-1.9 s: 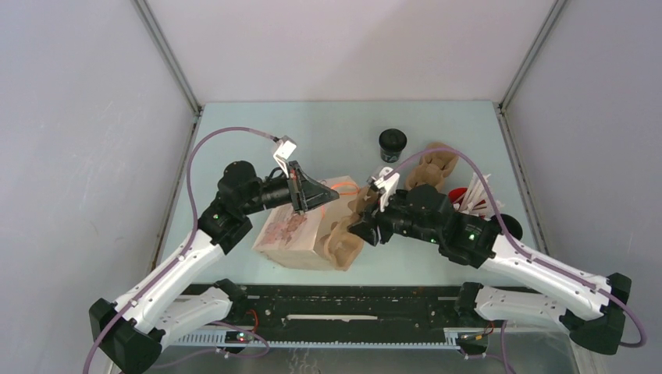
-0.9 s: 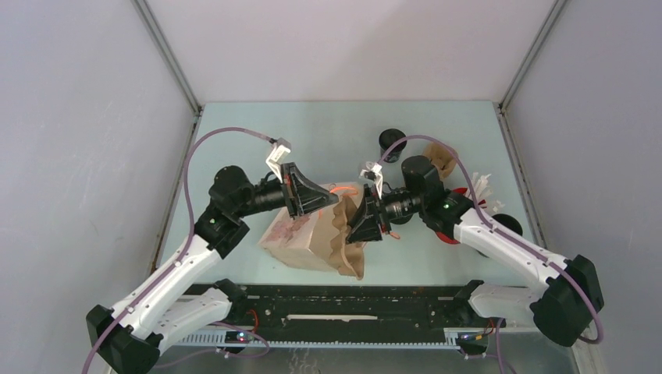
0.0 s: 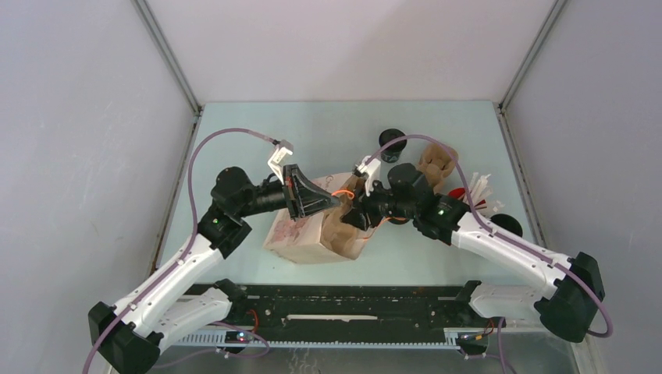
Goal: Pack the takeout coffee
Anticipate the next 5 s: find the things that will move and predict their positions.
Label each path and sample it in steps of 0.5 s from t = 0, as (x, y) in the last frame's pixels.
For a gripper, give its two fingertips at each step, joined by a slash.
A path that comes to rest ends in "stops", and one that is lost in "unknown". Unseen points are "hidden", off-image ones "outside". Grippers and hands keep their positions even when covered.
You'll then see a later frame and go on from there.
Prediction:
paper bag with orange handles: (319, 221) (314, 224) (310, 226) (308, 227) (307, 232) (307, 233) (307, 235) (309, 230) (315, 212) (321, 191) (318, 199)
brown pulp cup carrier: (343, 219) (339, 222) (334, 224) (330, 223) (318, 223) (317, 225) (317, 226) (316, 222) (316, 208) (317, 192) (317, 199)
robot's left gripper: (340, 200)/(340, 200) (340, 195)/(340, 195) (341, 196)/(341, 196) (341, 198)/(341, 198) (339, 204)/(339, 204) (335, 212)/(335, 212) (333, 211)/(333, 211) (329, 211)/(329, 211) (294, 180)/(294, 180) (285, 177)/(285, 177) (288, 180)/(288, 180)
robot's right gripper: (342, 218)/(348, 210) (329, 224)/(336, 214) (321, 226)/(327, 215) (318, 227)/(327, 211) (340, 230)/(354, 215) (369, 223)/(390, 216) (367, 218)/(387, 220) (356, 226)/(358, 227) (356, 180)/(356, 180) (357, 163)/(357, 163) (345, 175)/(345, 175)

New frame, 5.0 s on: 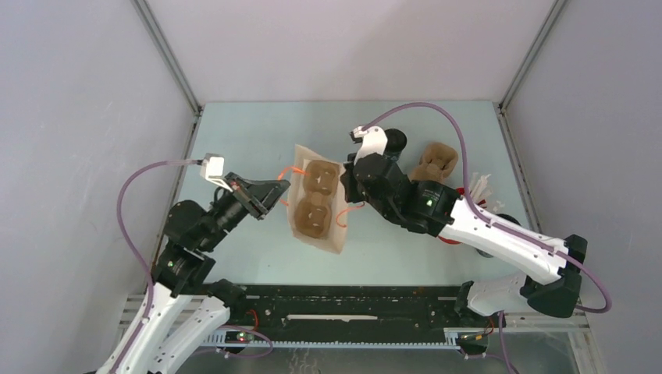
paper bag with orange handles: (318, 199) (304, 195) (310, 192) (324, 204) (305, 207) (302, 198) (304, 206) (294, 218) (296, 218) (294, 214) (291, 214)
brown pulp cup carrier: (317, 199) (306, 203) (317, 201) (328, 210) (299, 213) (301, 195) (310, 215) (295, 233) (296, 233) (291, 226) (285, 223)
robot's left gripper: (288, 180)/(288, 180) (271, 171)/(271, 171) (274, 165)/(274, 165) (281, 184)/(281, 184) (267, 169)/(267, 169) (273, 176)/(273, 176) (270, 168)/(270, 168) (281, 170)/(281, 170) (281, 171)/(281, 171) (281, 166)/(281, 166) (280, 164)/(280, 164)
robot's right gripper: (345, 175)/(345, 175) (332, 169)/(332, 169) (329, 161)/(329, 161) (326, 186)/(326, 186) (325, 169)/(325, 169) (319, 171)/(319, 171) (328, 181)/(329, 181) (337, 180)/(356, 170) (380, 138)/(412, 132) (379, 141)/(406, 138) (383, 140)/(408, 137)

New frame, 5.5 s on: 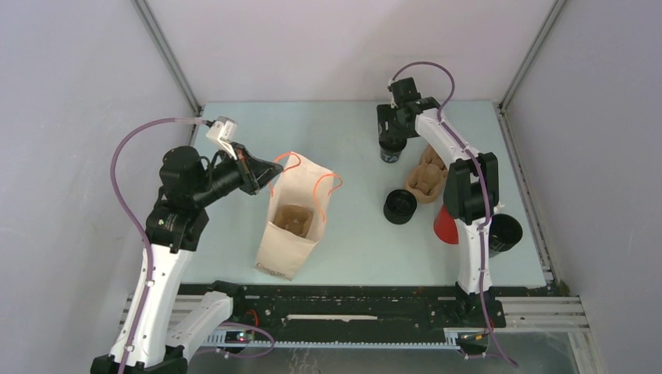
paper bag with orange handles: (296, 216) (286, 212) (268, 208) (263, 206) (262, 206) (262, 206) (262, 205) (263, 198) (271, 196) (292, 180) (304, 200)
brown pulp cup carrier: (292, 229) (282, 226) (268, 220) hidden hidden hidden hidden (268, 210) (277, 201) (300, 184) (303, 210)
black lidded coffee cup: (392, 146) (392, 145) (393, 144) (391, 143) (384, 143) (382, 141) (380, 139) (380, 141) stops
robot's left gripper: (281, 166)/(281, 166) (277, 165)/(277, 165) (249, 168)/(253, 166) (209, 162)/(235, 155) (248, 111)/(276, 117) (256, 152)/(280, 158) (261, 157)/(263, 157) (256, 152)/(256, 152) (244, 150)/(244, 150) (249, 149)/(249, 149) (243, 188)/(245, 164)
robot's right gripper: (384, 138)/(406, 137) (385, 139)/(405, 137) (386, 136)/(406, 134) (384, 136)/(404, 133) (375, 136)/(394, 134) (380, 134)/(398, 134) (379, 133)/(396, 133) (379, 134)/(396, 133) (377, 136)/(395, 135) stops

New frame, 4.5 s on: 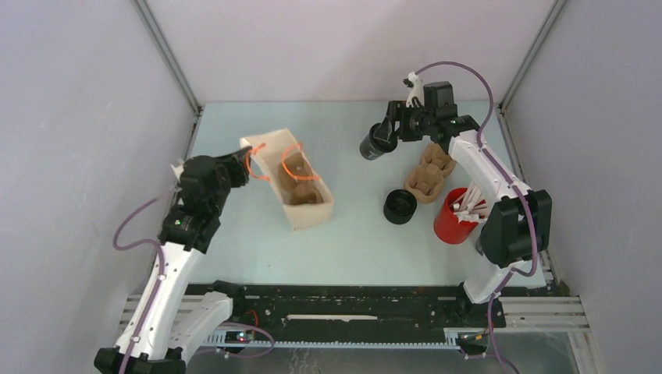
paper bag with orange handles: (292, 180) (304, 200) (302, 200) (302, 200) (302, 200) (302, 200) (302, 198) (301, 180) (298, 183) (294, 195) (296, 194)
brown pulp cup carrier: (300, 184) (303, 210) (303, 210) (303, 210) (303, 210) (303, 210) (303, 207) (308, 186) (310, 174) hidden hidden
black lidded coffee cup: (378, 142) (377, 144) (375, 145) (374, 146) (374, 146) (374, 146) (375, 146) (368, 146) (350, 170) (323, 214) (303, 225)
robot's left gripper: (249, 148)/(249, 148) (244, 188)/(246, 164) (220, 125)/(254, 118) (265, 136)/(291, 140) (278, 144)/(295, 148) (286, 148)/(295, 151) (293, 149)/(293, 149) (276, 111)/(276, 111) (272, 148)/(272, 148) (267, 152)/(267, 152) (269, 160)/(269, 160)
robot's right gripper: (376, 135)/(393, 134) (373, 138)/(391, 137) (372, 139)/(390, 138) (372, 140)/(390, 138) (372, 140)/(389, 139) (372, 140)/(389, 139) (372, 140)/(389, 139) (370, 136)/(389, 132) (347, 171)/(364, 155) (333, 221)/(345, 192) (297, 237)/(306, 205)

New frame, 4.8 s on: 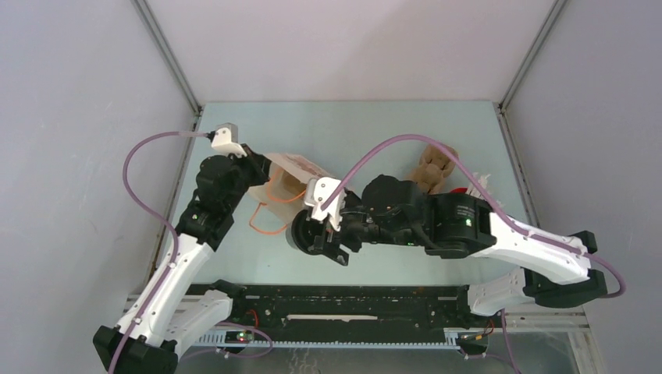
paper bag with orange handles: (294, 193) (300, 195) (303, 194) (304, 193) (307, 194) (307, 194) (308, 196) (309, 198) (312, 203) (317, 213) (318, 217)
brown pulp cup carrier: hidden (307, 191) (313, 188) (310, 191) hidden hidden (313, 194) hidden hidden hidden (327, 210)
black lidded coffee cup: (308, 231) (297, 218) (311, 197) (320, 199) (321, 195) (320, 197) (317, 201) hidden hidden (312, 207) (318, 207)
robot's left gripper: (270, 156)/(270, 156) (269, 161)/(269, 161) (269, 161)/(269, 161) (268, 161)/(268, 161) (274, 159)/(274, 159) (274, 159)/(274, 159) (274, 159)/(274, 159) (274, 159)/(274, 159) (274, 155)/(274, 155) (281, 179)/(281, 179) (281, 189)/(281, 189)
robot's right gripper: (311, 243)/(319, 210) (286, 232)/(294, 202) (300, 207)/(311, 182) (312, 211)/(323, 184) (313, 209)/(322, 184) (314, 221)/(319, 195) (313, 219)/(316, 194) (316, 214)/(320, 189) (314, 217)/(321, 193) (315, 223)/(321, 199) (322, 224)/(327, 200)

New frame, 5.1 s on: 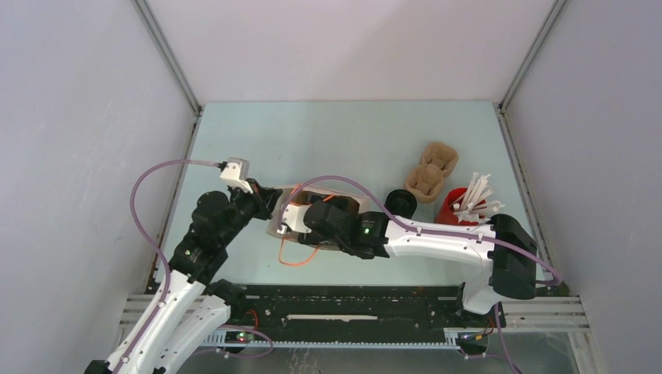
robot's left gripper: (281, 189)/(281, 189) (286, 177)/(286, 177) (291, 184)/(291, 184) (288, 191)/(288, 191) (281, 178)/(281, 178) (280, 190)/(280, 190) (281, 193)/(281, 193) (280, 194)/(280, 194) stops
robot's right gripper: (323, 223)/(328, 200) (324, 226)/(329, 203) (327, 216)/(332, 193) (329, 230)/(332, 206) (320, 226)/(324, 203) (325, 220)/(330, 198) (324, 232)/(328, 209) (333, 228)/(336, 206) (337, 224)/(339, 202) (333, 216)/(334, 195) (334, 212)/(336, 191)

